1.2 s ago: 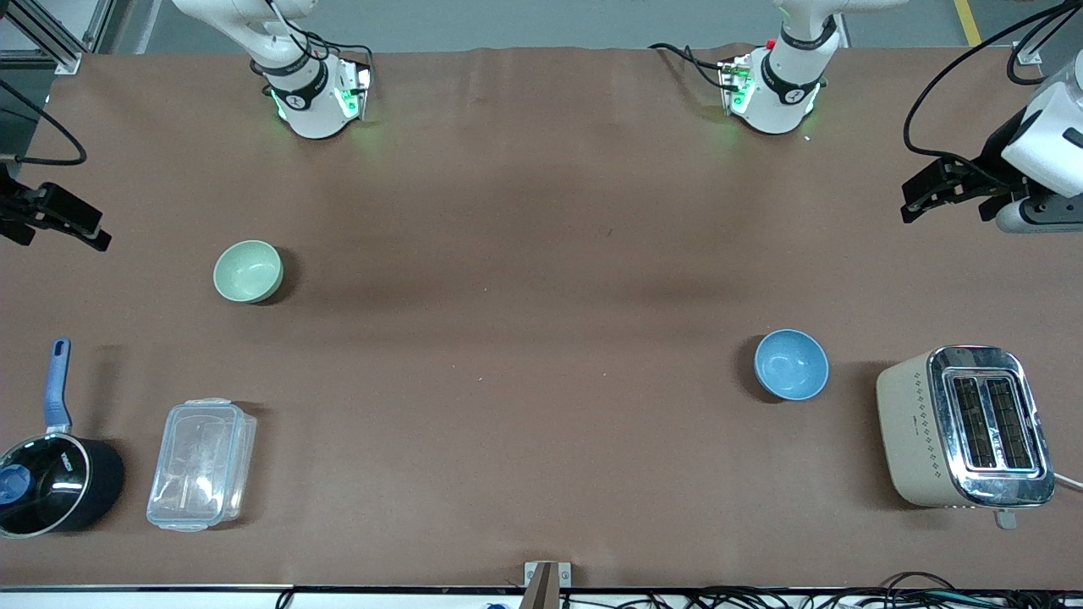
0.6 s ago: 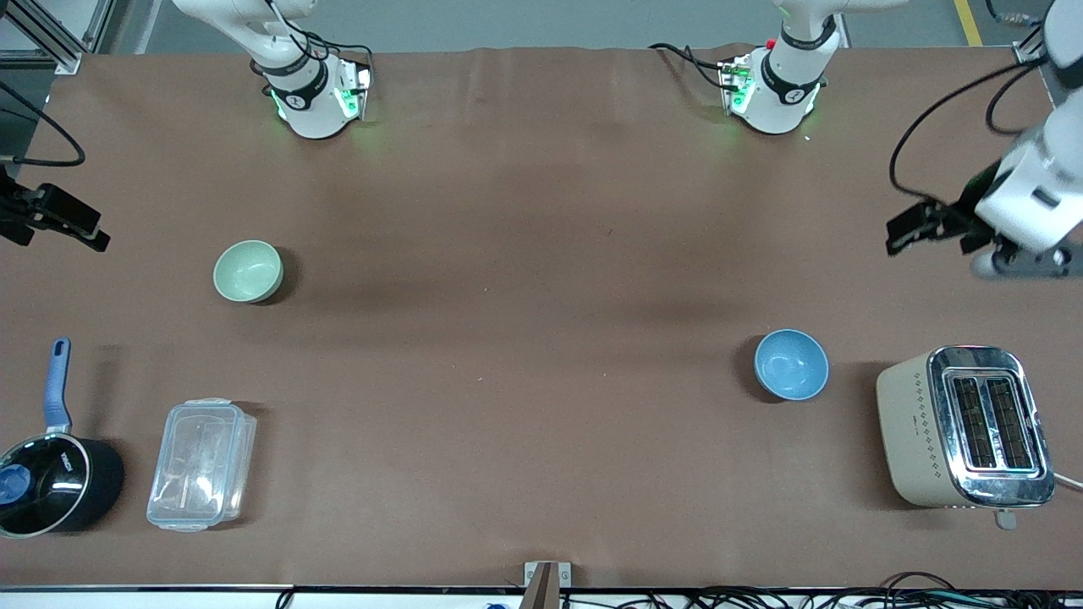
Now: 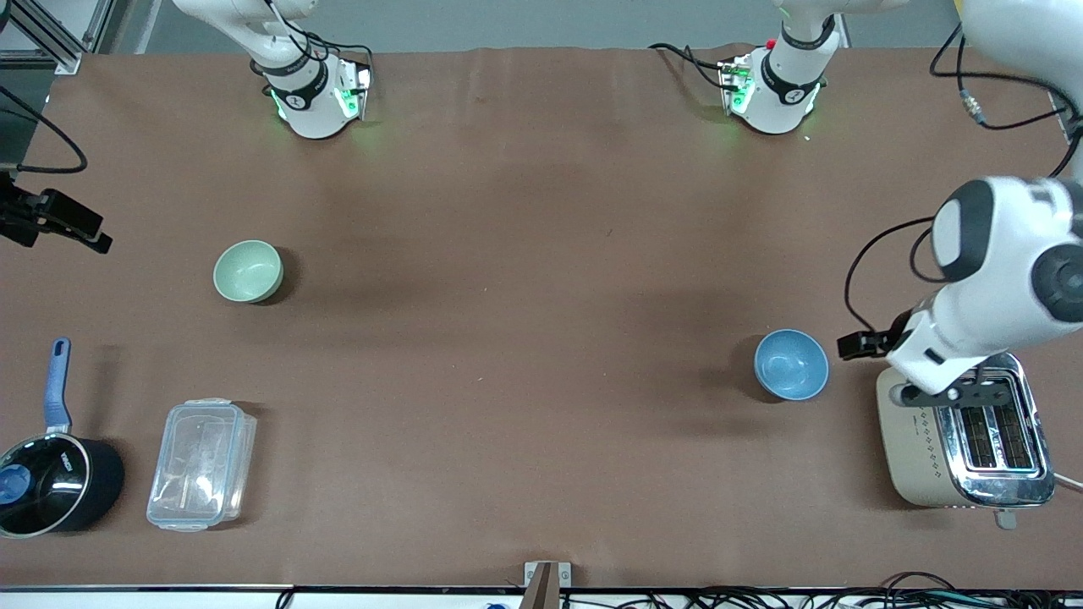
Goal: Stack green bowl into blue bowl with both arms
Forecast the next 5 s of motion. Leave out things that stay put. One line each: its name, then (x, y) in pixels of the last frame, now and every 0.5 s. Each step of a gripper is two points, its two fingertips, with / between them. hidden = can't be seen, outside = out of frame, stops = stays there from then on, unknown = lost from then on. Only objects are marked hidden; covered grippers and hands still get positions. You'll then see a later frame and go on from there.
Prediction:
green bowl: (247, 271) (247, 271) (247, 271) (247, 271) (247, 271) (247, 271) (248, 271) (250, 272) (219, 262) (235, 268) (278, 277)
blue bowl: (790, 364) (790, 364) (790, 364) (787, 362) (784, 359) (727, 361) (615, 331) (524, 306) (513, 301) stops
robot's left gripper: (844, 356)/(902, 354) (816, 352)/(866, 350) (803, 357)/(841, 356) (808, 358)/(828, 357) (814, 359)/(817, 359) (762, 364)/(764, 364) (643, 324)/(646, 323) (551, 298)/(554, 297) (540, 296)/(544, 295) (552, 323)/(585, 320) (725, 348)/(789, 341)
robot's right gripper: (39, 242)/(107, 248) (56, 270)/(116, 274) (104, 291)/(153, 296) (157, 288)/(200, 291) (186, 274)/(227, 277) (206, 268)/(245, 271) (216, 269)/(242, 271) (223, 274)/(225, 274) (194, 260)/(196, 261) (163, 274)/(166, 274) (239, 282)/(241, 282)

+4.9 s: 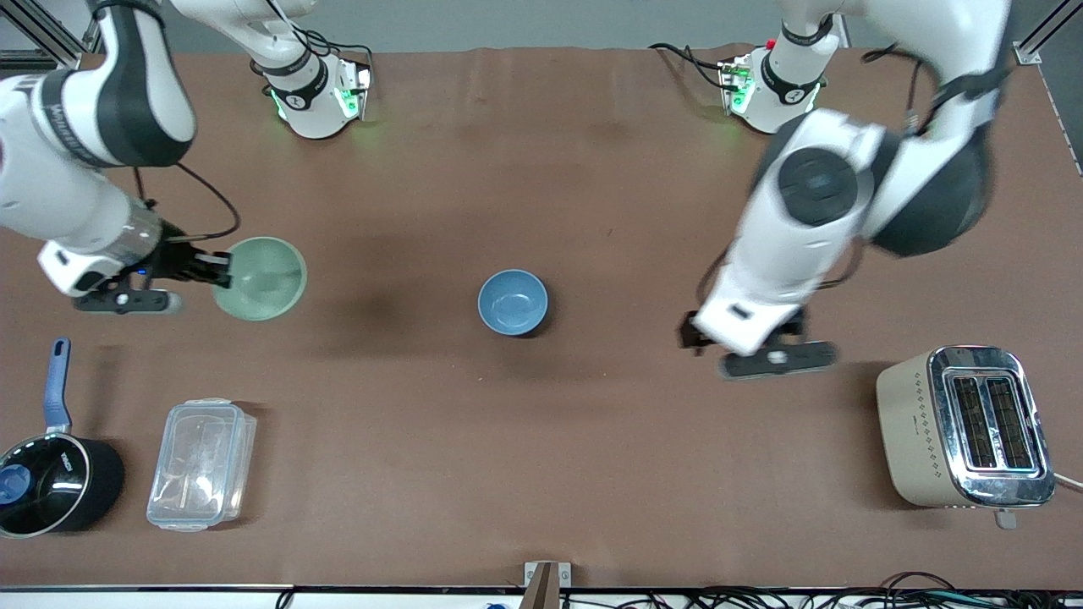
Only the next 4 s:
green bowl: (261, 277) (379, 277) (470, 279) (512, 285) (513, 295) stops
robot's left gripper: (694, 350)/(756, 342) (813, 307)/(883, 301) (905, 236)/(978, 236) (916, 214)/(986, 212) (912, 212)/(981, 208) (898, 205)/(968, 203) (895, 205)/(966, 203) (886, 210)/(957, 210) (875, 210)/(946, 211)
robot's right gripper: (220, 282)/(223, 282) (349, 284)/(352, 284) (446, 284)/(448, 284) (481, 291)/(483, 291) (479, 298)/(480, 298) (478, 298)/(481, 298) (463, 298)/(495, 297) (367, 293)/(417, 296) (217, 305)/(273, 312)

